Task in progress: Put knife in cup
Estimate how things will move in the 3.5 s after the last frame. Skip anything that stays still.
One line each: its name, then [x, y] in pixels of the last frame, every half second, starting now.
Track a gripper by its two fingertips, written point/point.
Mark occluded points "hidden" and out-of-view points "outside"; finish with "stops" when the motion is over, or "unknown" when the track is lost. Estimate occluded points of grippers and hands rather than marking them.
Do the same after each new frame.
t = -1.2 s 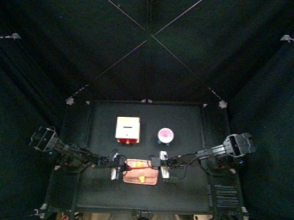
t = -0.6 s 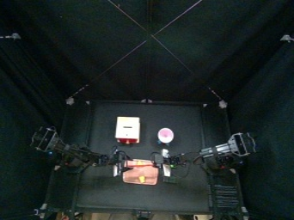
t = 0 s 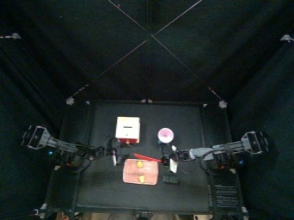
red plastic knife: [147, 158] [155, 149] [163, 141] [171, 135] [171, 136] [170, 136] [168, 135] [169, 138]
left gripper: [126, 160]/[129, 155] [124, 153]/[125, 146] [121, 146]/[120, 137] stops
right gripper: [159, 162]/[160, 160] [166, 154]/[167, 152] [172, 146]/[173, 144] [176, 141]/[177, 139] [174, 141]/[175, 139] [172, 141]/[173, 138] [171, 140]/[172, 138] [171, 142]/[172, 136]

